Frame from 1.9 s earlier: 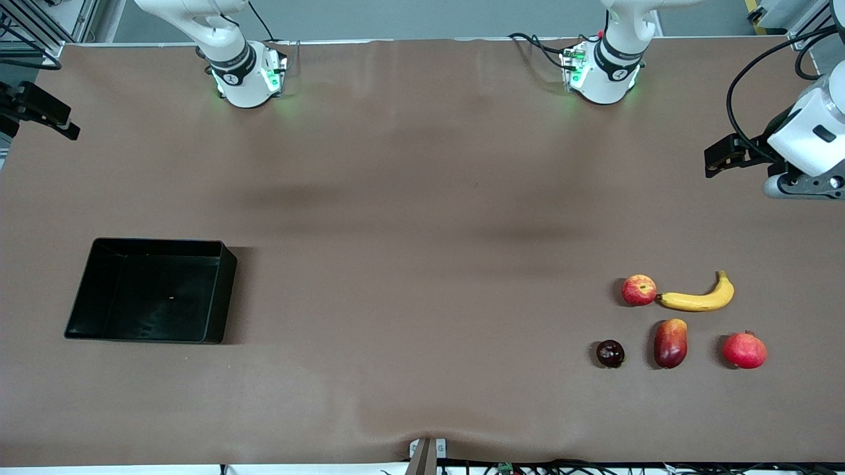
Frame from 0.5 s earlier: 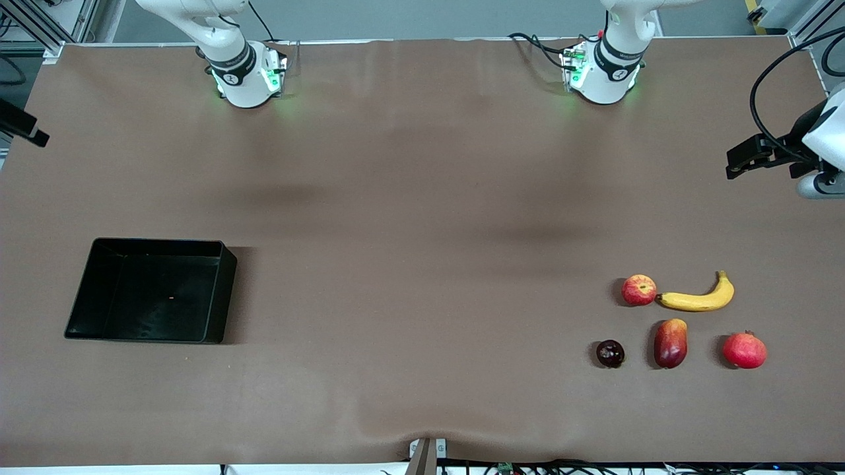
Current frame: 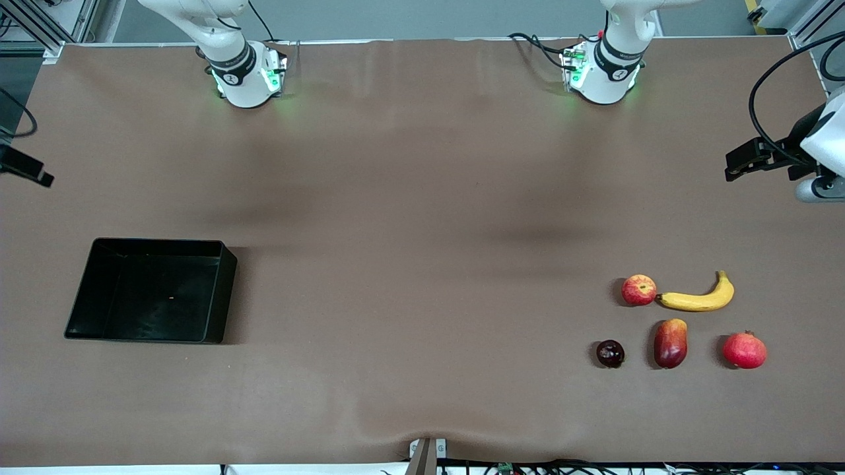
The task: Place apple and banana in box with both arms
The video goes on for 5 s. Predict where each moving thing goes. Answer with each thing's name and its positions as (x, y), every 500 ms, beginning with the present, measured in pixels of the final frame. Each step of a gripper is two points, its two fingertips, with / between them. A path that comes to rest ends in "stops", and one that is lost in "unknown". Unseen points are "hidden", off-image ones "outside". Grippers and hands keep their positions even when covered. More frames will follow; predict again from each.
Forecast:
black box: (152, 290) (152, 290) (152, 290) (152, 290) (152, 290) (152, 289) (158, 289) (175, 295) (258, 288) (362, 269) (429, 254)
robot's left gripper: (729, 177)/(787, 176) (745, 190)/(804, 186) (725, 205)/(780, 203) (719, 206)/(773, 204) (731, 206)/(786, 203) stops
robot's right gripper: (1, 175)/(49, 182) (36, 233)/(80, 237) (45, 266)/(87, 267) (49, 284)/(88, 285) (68, 284)/(103, 285) (87, 286)/(97, 286) (94, 288)/(95, 288) (103, 294)/(105, 294) (185, 292)/(187, 292) (299, 271)/(301, 271) (363, 250)/(364, 250)

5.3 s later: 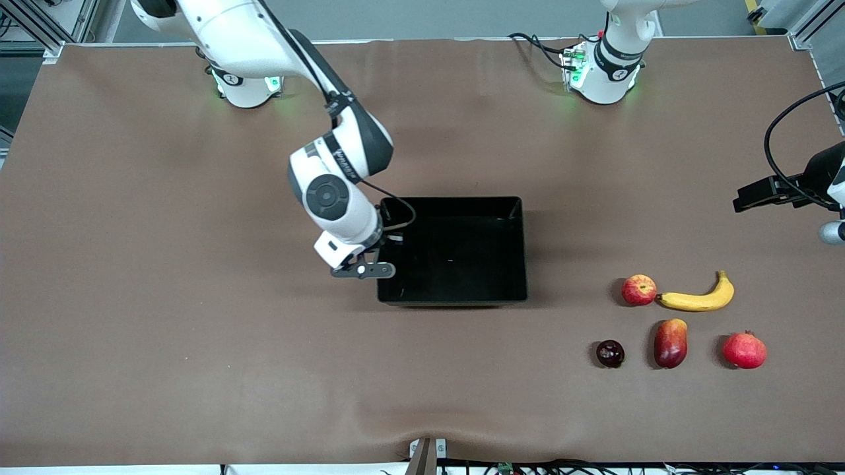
black box: (453, 251) (460, 250) (468, 250) stops
robot's left gripper: (737, 207)/(791, 203) (737, 208)/(790, 203) (737, 208)/(790, 203) (729, 207)/(781, 202) (723, 246)/(769, 240) (669, 285)/(708, 282) (631, 295)/(666, 293) (624, 292)/(659, 290) (622, 293)/(651, 291) (615, 284)/(649, 284) (521, 258)/(556, 257)
robot's right gripper: (384, 249)/(385, 249) (406, 246)/(407, 246) (398, 247)/(418, 247) (386, 252)/(423, 253) (330, 260)/(369, 262) (222, 260)/(263, 260) (101, 221)/(147, 221) (27, 155)/(79, 158) (23, 145)/(77, 148) (31, 154)/(84, 157) (31, 154)/(84, 157)

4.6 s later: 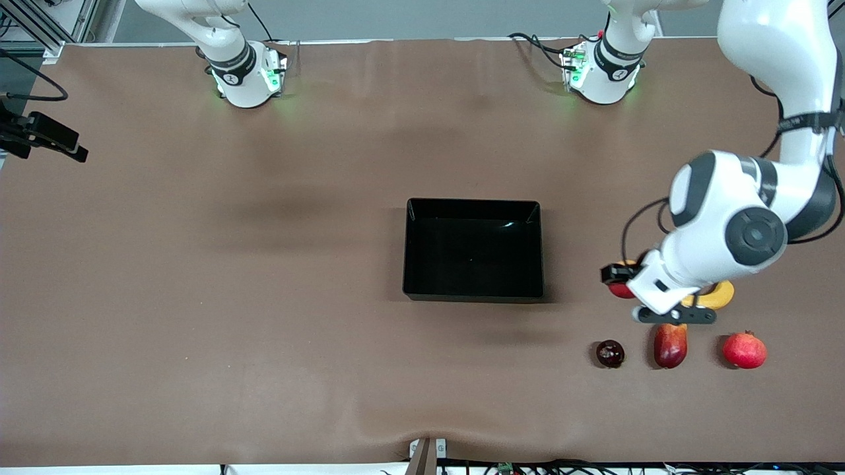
red-yellow apple: (625, 280) hidden hidden hidden hidden hidden (442, 255) stops
yellow banana: (700, 297) (700, 297) (700, 297) (700, 297) (700, 297) (700, 297) (700, 297) (700, 297) (700, 297) (700, 297) (677, 285)
robot's left gripper: (608, 281)/(644, 281) (507, 255)/(541, 253) (445, 254)/(475, 249) (428, 256)/(456, 251) (425, 257)/(459, 251) (461, 268)/(502, 260) (608, 258)/(653, 266) (683, 263)/(715, 289) (687, 284)/(709, 317) (686, 290)/(705, 321) (694, 301)/(702, 315)
robot's right gripper: (30, 153)/(83, 157) (30, 154)/(84, 157) (31, 166)/(84, 170) (32, 165)/(85, 169) (34, 166)/(86, 170) (35, 167)/(87, 171) stops

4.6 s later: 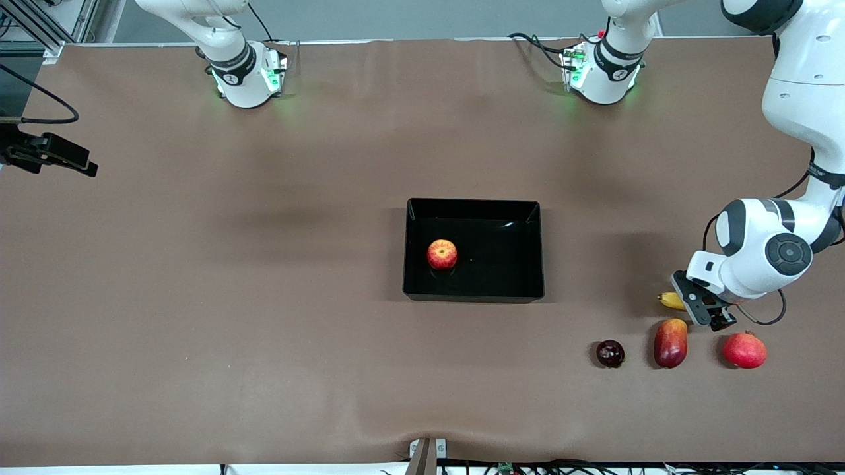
yellow banana: (700, 297) (674, 283) (648, 270) (622, 257) (534, 255) (503, 244) (500, 239) (491, 251) stops
robot's left gripper: (686, 290)/(704, 321) (697, 301)/(705, 316) (704, 277)/(715, 292) (622, 267)/(639, 277) (528, 269)/(545, 270) (505, 257)/(522, 257) (500, 248)/(516, 249) (492, 260)/(507, 261) (486, 264)/(512, 264) (509, 265)/(552, 262) (645, 254)/(698, 243)
robot's right gripper: (41, 168)/(93, 171) (42, 168)/(94, 172) (44, 169)/(96, 172) (46, 170)/(98, 173) (46, 170)/(98, 173) (47, 171)/(98, 173) (49, 171)/(101, 174) (49, 171)/(101, 174) (54, 175)/(105, 178) (47, 179)/(100, 181) (16, 174)/(71, 179)

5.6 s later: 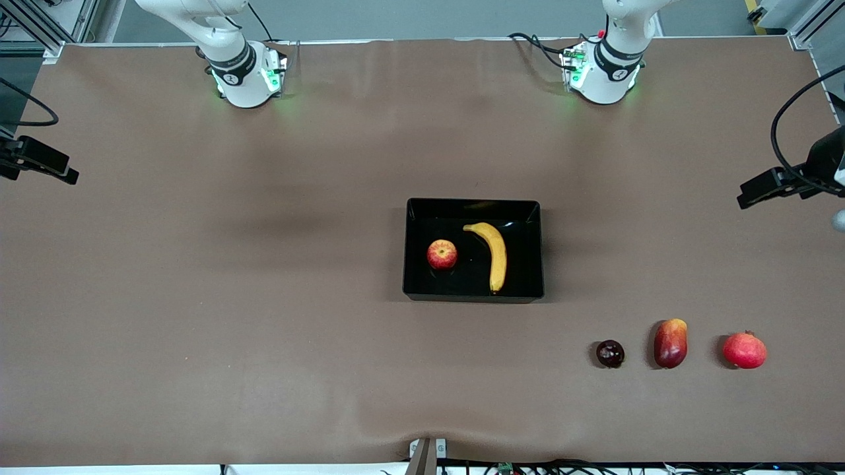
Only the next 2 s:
robot's left gripper: (743, 203)/(798, 194) (763, 167)/(821, 158) (744, 146)/(800, 140) (712, 149)/(768, 146) (720, 147)/(778, 144)

